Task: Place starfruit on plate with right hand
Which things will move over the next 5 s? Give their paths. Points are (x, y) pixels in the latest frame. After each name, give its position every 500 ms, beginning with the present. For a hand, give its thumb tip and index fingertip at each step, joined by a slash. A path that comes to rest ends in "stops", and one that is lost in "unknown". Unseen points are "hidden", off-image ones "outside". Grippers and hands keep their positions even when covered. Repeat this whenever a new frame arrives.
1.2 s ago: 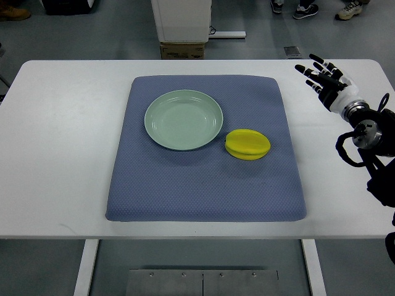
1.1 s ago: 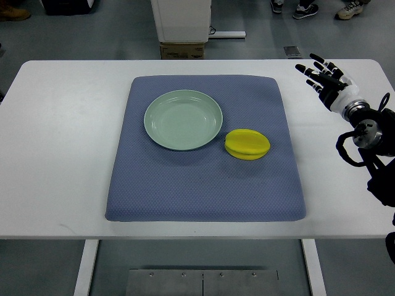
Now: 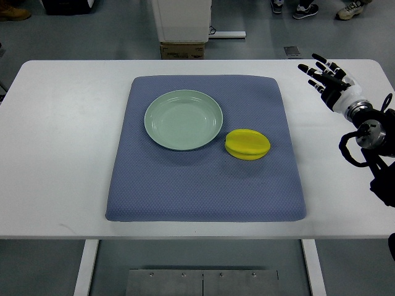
yellow starfruit: (248, 144) (248, 144) (248, 144) (248, 144) (248, 144) (248, 144) (248, 144) (248, 144) (248, 144) (248, 142) (248, 135)
black and white robot hand: (309, 81)/(299, 66) (311, 82)/(299, 69) (310, 77)/(298, 64) (294, 79)/(284, 62) (257, 94)/(251, 67) (234, 115)/(228, 83) (235, 138)/(224, 106) (239, 150)/(226, 119) (239, 158)/(225, 127) (238, 154)/(226, 128) (237, 145)/(227, 122)

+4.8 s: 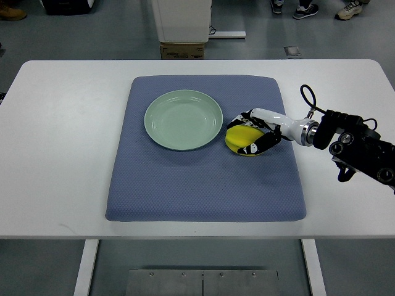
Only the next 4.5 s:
yellow starfruit: (248, 141) (248, 128) (227, 106) (213, 102) (201, 105) (197, 114) (199, 122) (199, 125) (198, 127) (197, 128)
black and white robot hand: (238, 151)/(227, 128) (236, 137)/(228, 115) (215, 114)/(207, 92) (200, 111)/(192, 89) (188, 114)/(181, 92) (184, 123)/(177, 102) (187, 134)/(178, 109) (196, 123)/(190, 95) (208, 97)/(209, 69) (219, 78)/(226, 52)

